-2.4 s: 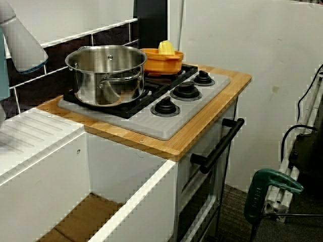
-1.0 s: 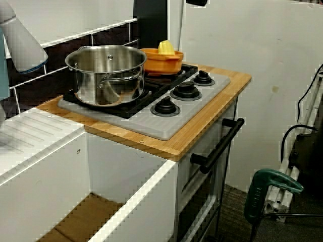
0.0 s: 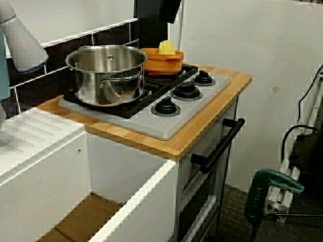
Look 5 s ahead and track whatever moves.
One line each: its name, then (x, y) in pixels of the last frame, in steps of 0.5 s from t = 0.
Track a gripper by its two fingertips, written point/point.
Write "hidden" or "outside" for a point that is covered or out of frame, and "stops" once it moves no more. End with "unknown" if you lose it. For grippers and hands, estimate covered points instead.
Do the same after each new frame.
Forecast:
orange pot: (161, 62) (161, 62) (161, 62) (161, 62) (161, 62) (163, 62) (166, 62) (167, 61) (165, 53) (164, 46) (163, 38)
yellow toy corn: (167, 51) (167, 51) (167, 51) (167, 51) (167, 51) (168, 51) (171, 51) (170, 50) (167, 42) (164, 34) (161, 26)
black robot gripper: (166, 22)/(169, 18) (162, 33)/(165, 28) (158, 40)/(161, 35) (155, 43)/(159, 37) (156, 49)/(160, 42) (158, 57)/(161, 50) (161, 68)/(164, 59) (162, 70)/(164, 61) (162, 61)/(164, 54) (162, 53)/(164, 46) (162, 44)/(164, 39)

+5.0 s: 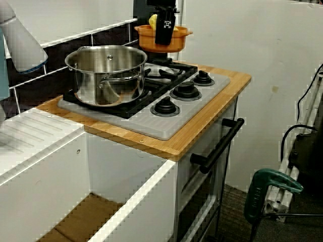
orange pot: (163, 38) (162, 25) (161, 13) (153, 3) (136, 4) (119, 9) (109, 12) (109, 13) (110, 14) (121, 11) (133, 14)
yellow toy corn: (161, 26) hidden hidden hidden hidden hidden hidden hidden (102, 1) hidden hidden
black robot gripper: (162, 44)/(164, 39) (162, 31)/(163, 27) (161, 18)/(162, 14) (154, 6)/(155, 3) (138, 9)/(140, 5) (122, 15)/(125, 11) (111, 19)/(115, 15) (111, 20)/(114, 16) (110, 21)/(114, 16) (120, 18)/(123, 14) (132, 20)/(134, 15)

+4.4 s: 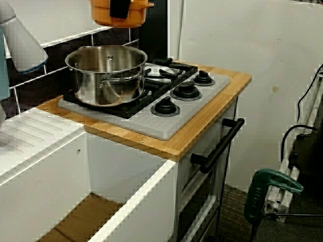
orange pot: (119, 11) (131, 13) (143, 16) (154, 20) (162, 28) (164, 42) (163, 47) (162, 52) (161, 57) (162, 60) (163, 62)
yellow toy corn: hidden hidden hidden (151, 6) (159, 16) (162, 31) (161, 36) (161, 42) (160, 47) (162, 49) (163, 50)
black robot gripper: (118, 18)/(121, 13) (129, 19)/(132, 15) (140, 21)/(143, 17) (151, 24)/(154, 20) (159, 32)/(161, 28) (161, 45)/(163, 41) (161, 51)/(163, 46) (160, 56)/(162, 51) (159, 62)/(161, 56) (162, 64)/(163, 58) (163, 63)/(164, 55)

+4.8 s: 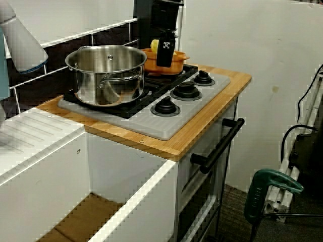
black robot gripper: (164, 66)/(165, 58) (162, 58)/(163, 51) (160, 49)/(162, 43) (155, 42)/(159, 36) (139, 37)/(147, 33) (125, 40)/(139, 36) (107, 47)/(123, 43) (98, 51)/(116, 45) (96, 50)/(115, 45) (98, 55)/(118, 50) (103, 64)/(122, 59)

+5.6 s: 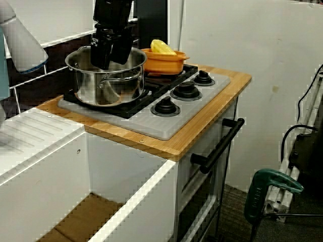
black robot gripper: (100, 69)/(119, 64) (99, 69)/(117, 64) (101, 66)/(119, 60) (103, 63)/(122, 56) (106, 53)/(125, 46) (116, 43)/(134, 36) (128, 37)/(146, 31) (141, 30)/(158, 26) (152, 28)/(167, 25) (159, 32)/(173, 29) (161, 38)/(175, 35)

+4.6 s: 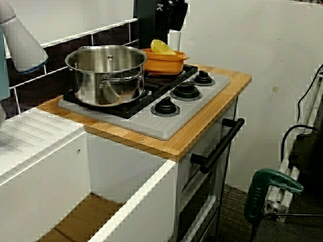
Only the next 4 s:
black robot gripper: (161, 33)/(175, 30) (161, 40)/(175, 36) (155, 42)/(170, 38) (153, 45)/(168, 41) (151, 48)/(166, 44) (149, 51)/(163, 46) (146, 52)/(160, 48) (146, 54)/(159, 49) (147, 59)/(159, 52)

